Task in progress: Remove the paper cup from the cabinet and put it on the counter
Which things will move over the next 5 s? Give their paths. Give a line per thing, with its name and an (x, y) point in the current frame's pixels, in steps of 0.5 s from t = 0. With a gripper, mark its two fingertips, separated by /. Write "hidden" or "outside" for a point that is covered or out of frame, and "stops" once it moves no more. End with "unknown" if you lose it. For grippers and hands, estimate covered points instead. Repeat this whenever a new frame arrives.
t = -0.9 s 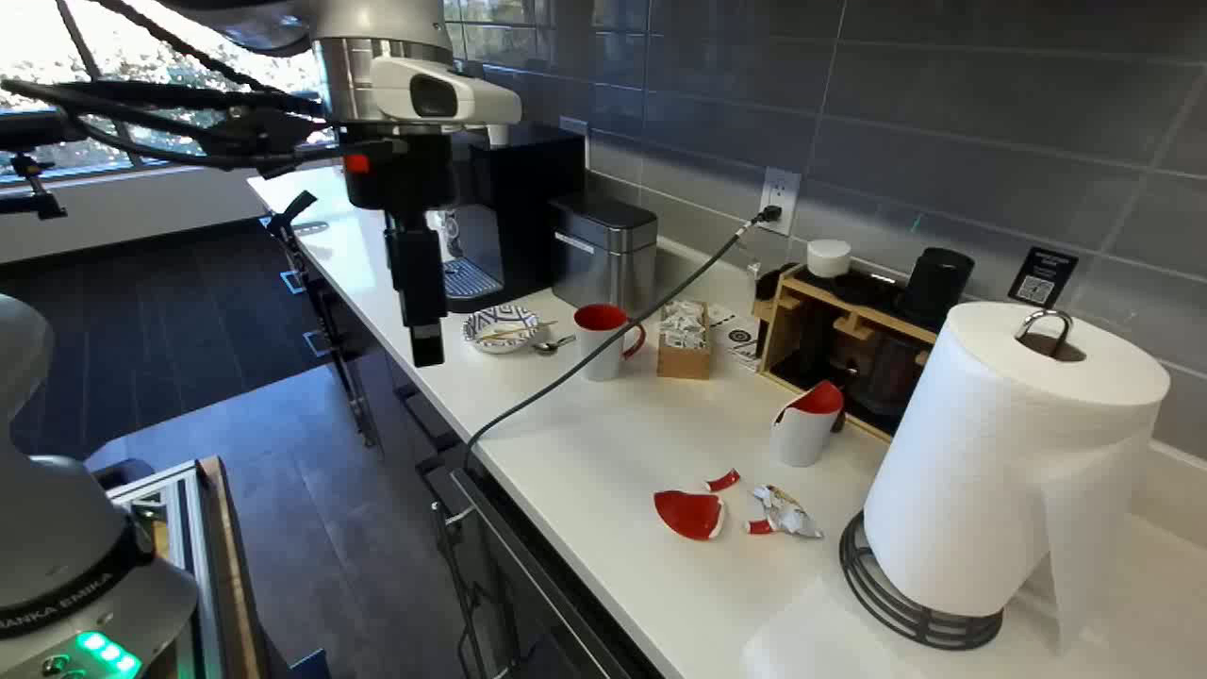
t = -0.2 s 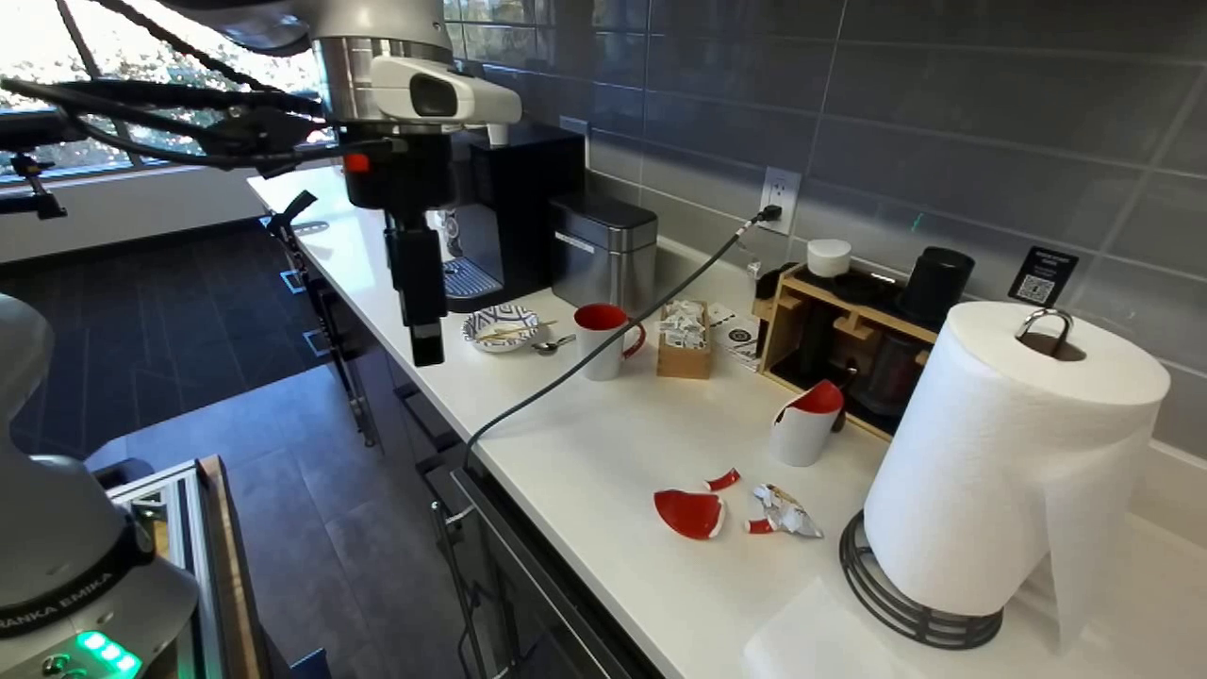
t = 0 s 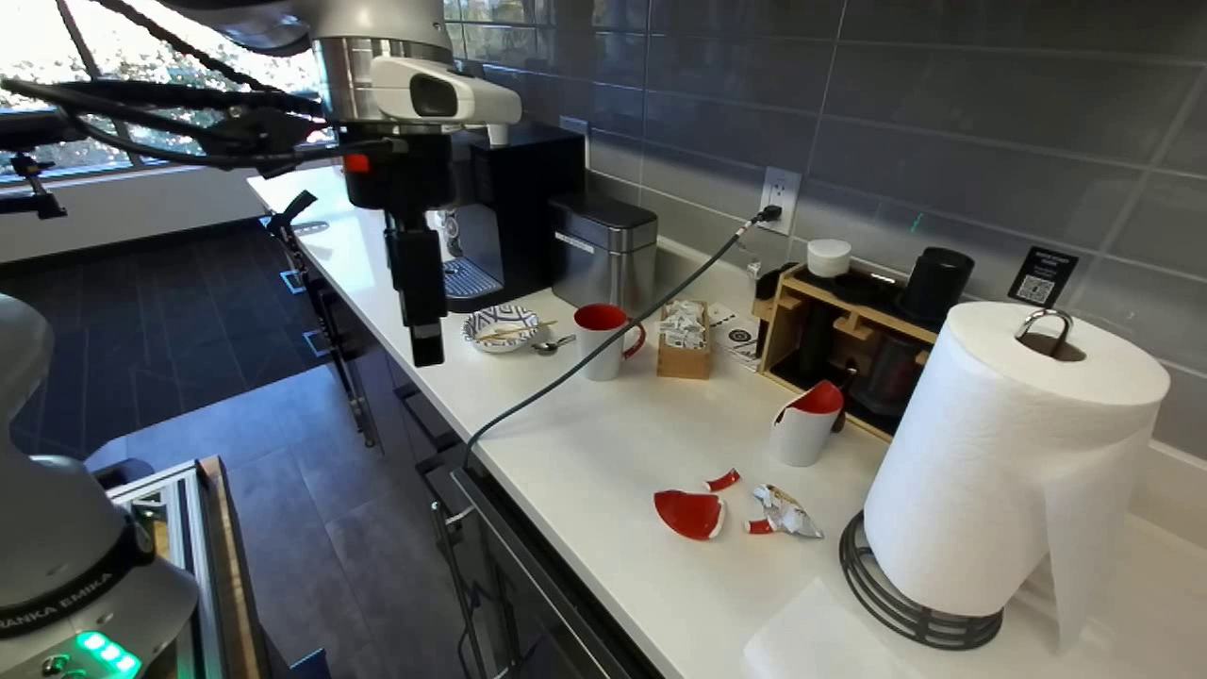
gripper: (432, 364)/(418, 328) (423, 350)/(409, 298) (327, 252)/(312, 167) (338, 262)/(322, 178) (440, 146)/(395, 83) outside outside outside outside outside outside

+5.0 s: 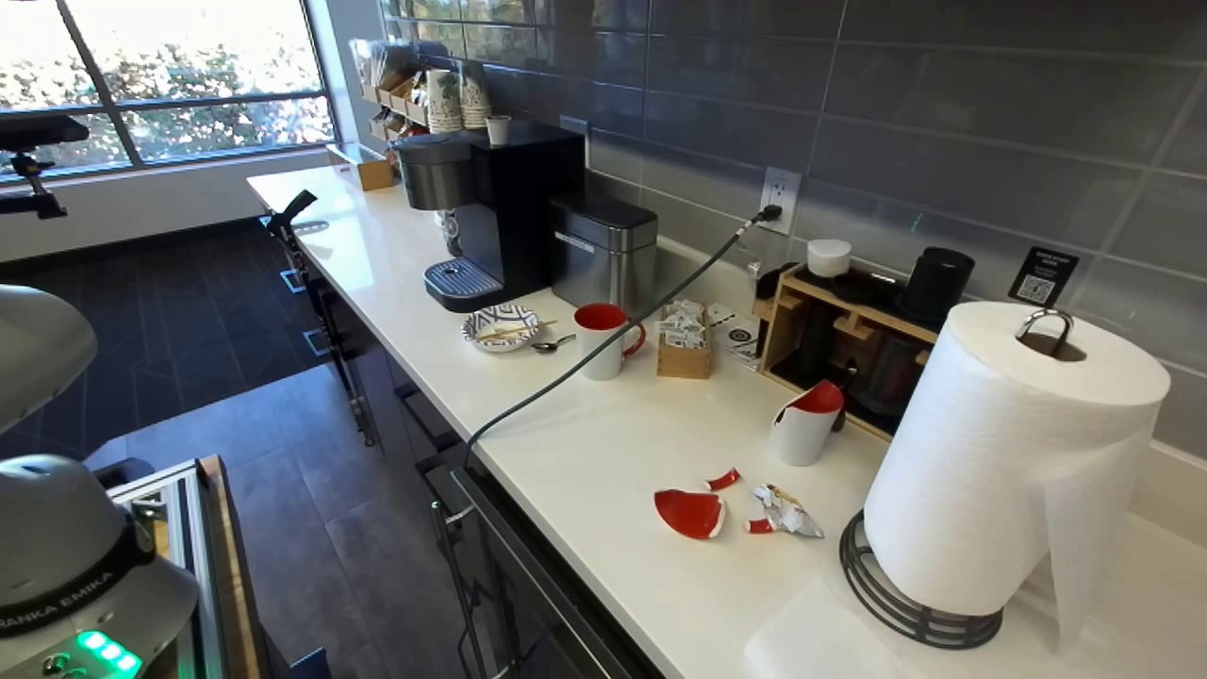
patterned paper cup: hidden hidden hidden hidden hidden hidden hidden hidden (524, 106) (466, 234) (455, 276)
gripper: outside outside outside outside outside outside outside outside (517, 6)/(516, 7) (465, 200)/(464, 200) (466, 227)/(465, 226)

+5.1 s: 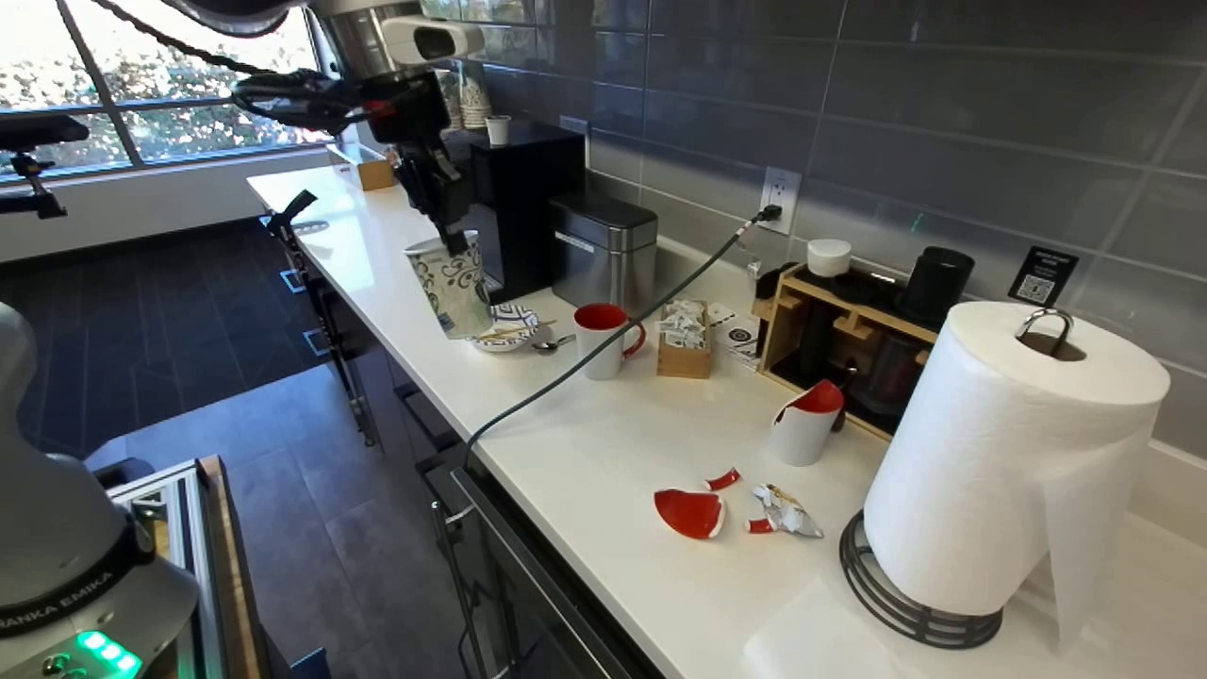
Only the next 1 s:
patterned paper cup: (453, 285) (454, 328) (479, 347)
gripper: (461, 252)/(460, 252) (465, 307)/(464, 306) (490, 332)/(489, 331)

